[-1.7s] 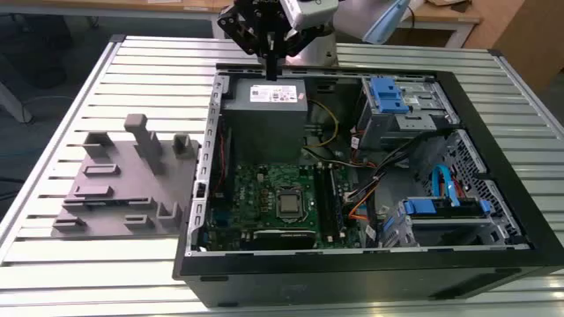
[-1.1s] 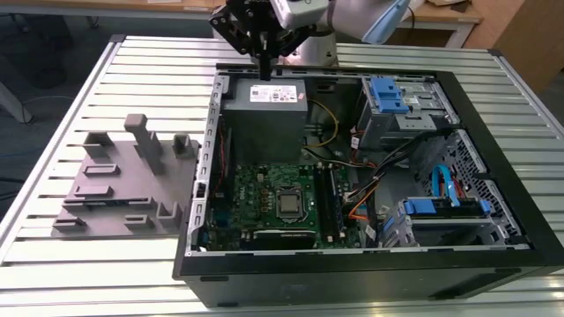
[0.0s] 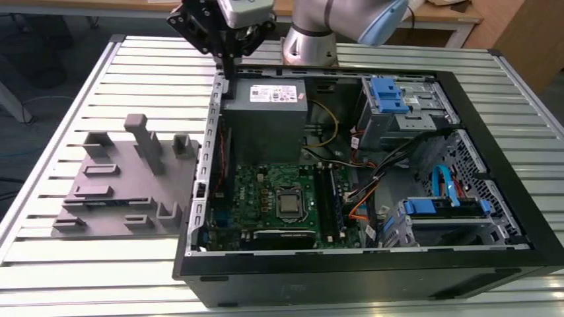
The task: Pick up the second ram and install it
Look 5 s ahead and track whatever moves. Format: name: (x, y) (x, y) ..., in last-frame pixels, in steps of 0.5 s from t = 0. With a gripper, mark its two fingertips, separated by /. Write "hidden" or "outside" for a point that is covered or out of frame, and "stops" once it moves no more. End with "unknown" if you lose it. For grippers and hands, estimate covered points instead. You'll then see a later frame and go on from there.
gripper: (231, 78)/(231, 78) (217, 78)/(217, 78) (204, 78)/(204, 78) (196, 78)/(196, 78) (188, 78)/(188, 78) (179, 79)/(179, 79) (171, 79)/(171, 79) (164, 79)/(164, 79) (157, 80)/(157, 80) (150, 81)/(150, 81) (142, 82)/(142, 82)

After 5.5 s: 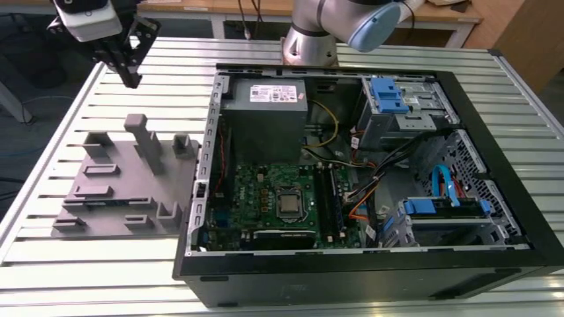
gripper: (134, 86)/(134, 86) (122, 91)/(122, 91) (111, 99)/(111, 99) (105, 109)/(105, 109) (98, 118)/(98, 118) (92, 125)/(92, 125) (85, 133)/(85, 133) (79, 140)/(79, 140) (76, 148)/(76, 148) (77, 156)/(77, 156) (82, 162)/(82, 162)

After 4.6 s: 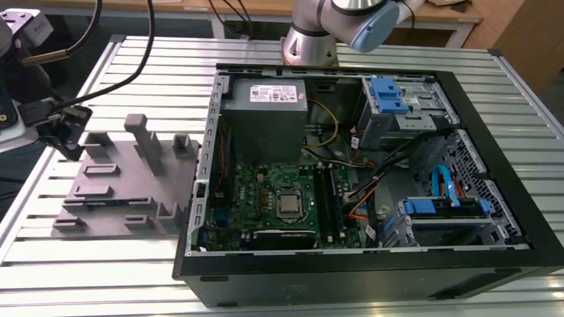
gripper: (77, 157)/(77, 157) (84, 163)/(84, 163) (88, 171)/(88, 171) (91, 176)/(91, 176) (96, 180)/(96, 180) (100, 183)/(100, 183) (103, 186)/(103, 186) (106, 190)/(106, 190) (108, 193)/(108, 193) stops

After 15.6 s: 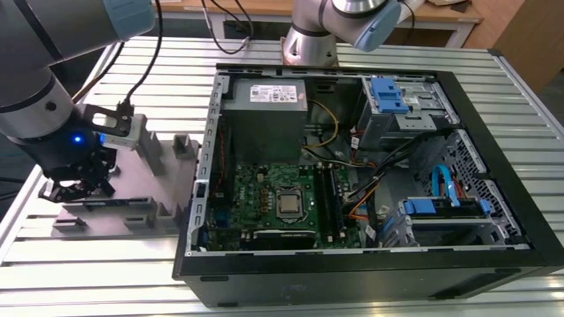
gripper: (107, 193)/(107, 193) (107, 193)/(107, 193) (107, 194)/(107, 194) (107, 194)/(107, 194) (106, 195)/(106, 195) (106, 196)/(106, 196) (107, 195)/(106, 197) (108, 192)/(105, 201) (108, 197)/(104, 207) (110, 200)/(107, 209) (111, 201)/(108, 210)

